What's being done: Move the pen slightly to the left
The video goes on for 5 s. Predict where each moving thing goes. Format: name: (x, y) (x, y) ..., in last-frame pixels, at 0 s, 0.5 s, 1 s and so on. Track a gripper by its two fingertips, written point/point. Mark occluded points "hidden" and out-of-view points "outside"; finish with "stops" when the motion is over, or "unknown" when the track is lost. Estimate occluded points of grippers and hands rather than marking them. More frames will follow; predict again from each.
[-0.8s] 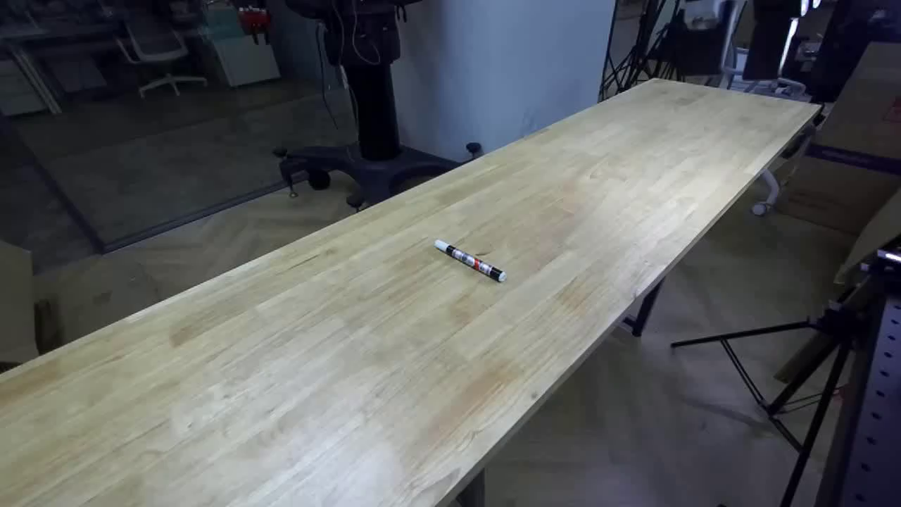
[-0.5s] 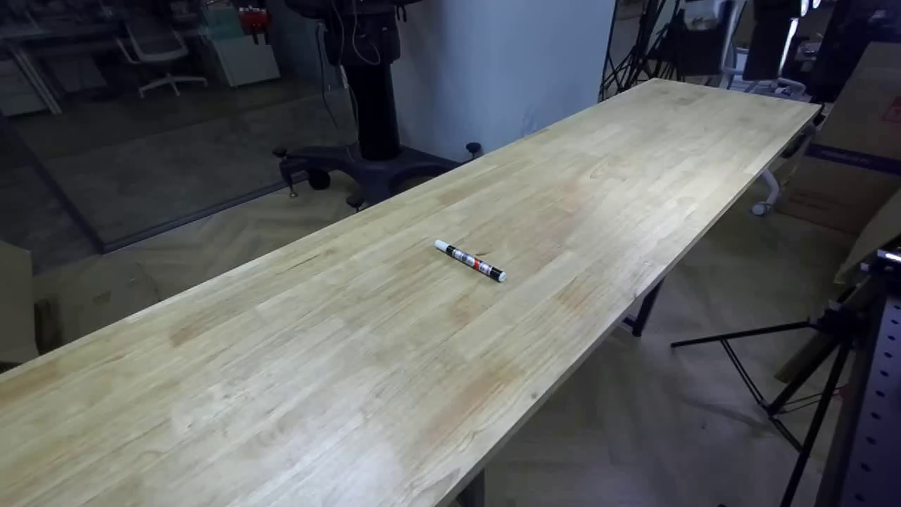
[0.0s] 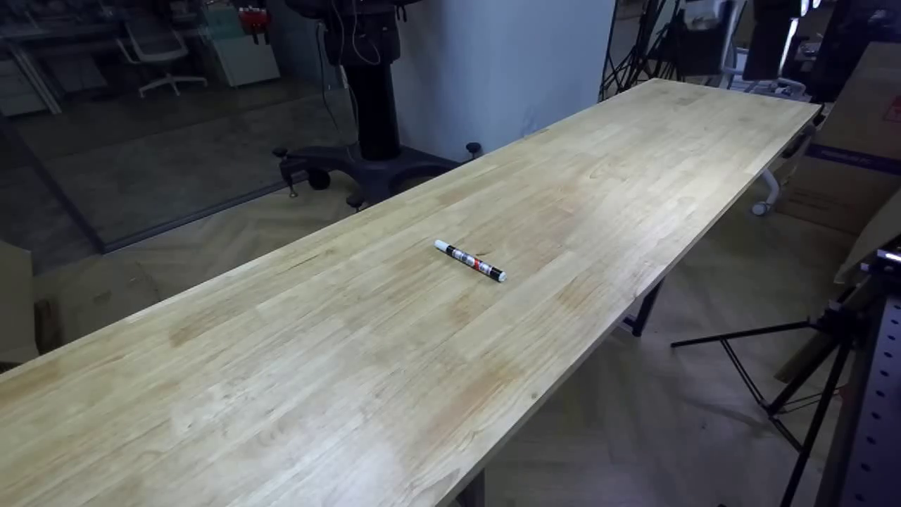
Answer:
gripper: (757, 75)/(701, 70) (738, 68)/(685, 75) (687, 62)/(655, 100) (662, 72)/(633, 110) (585, 118)/(553, 141) (520, 173)/(493, 195) (515, 185)/(490, 208) (501, 214)/(476, 239) (487, 228)/(464, 253) (470, 240)/(454, 258) (454, 249)/(449, 254)

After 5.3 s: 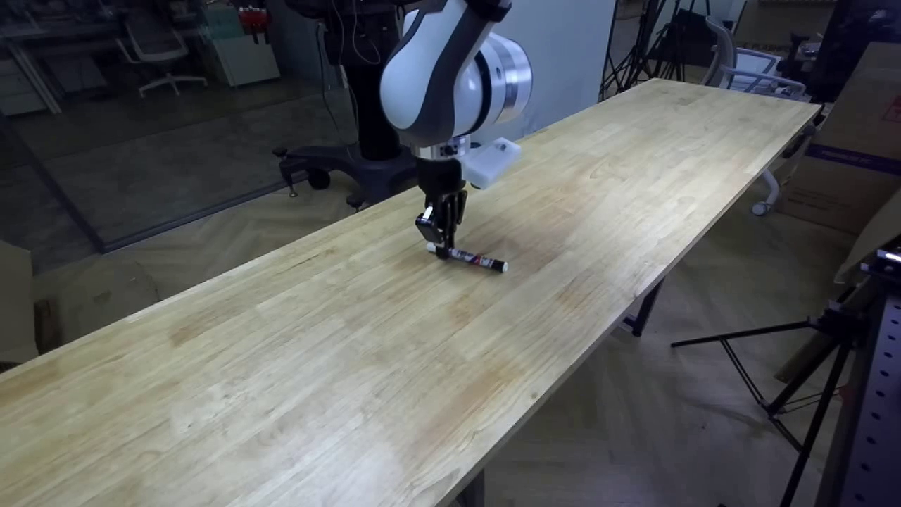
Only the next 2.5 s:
black and white marker pen: (467, 258) (448, 259) (431, 256) (424, 259) (417, 280) (408, 292)
gripper: (448, 252)/(444, 256) (426, 257)/(422, 262) (408, 254)/(405, 259) (402, 253)/(398, 259) (394, 276)/(390, 282) (385, 282)/(376, 294)

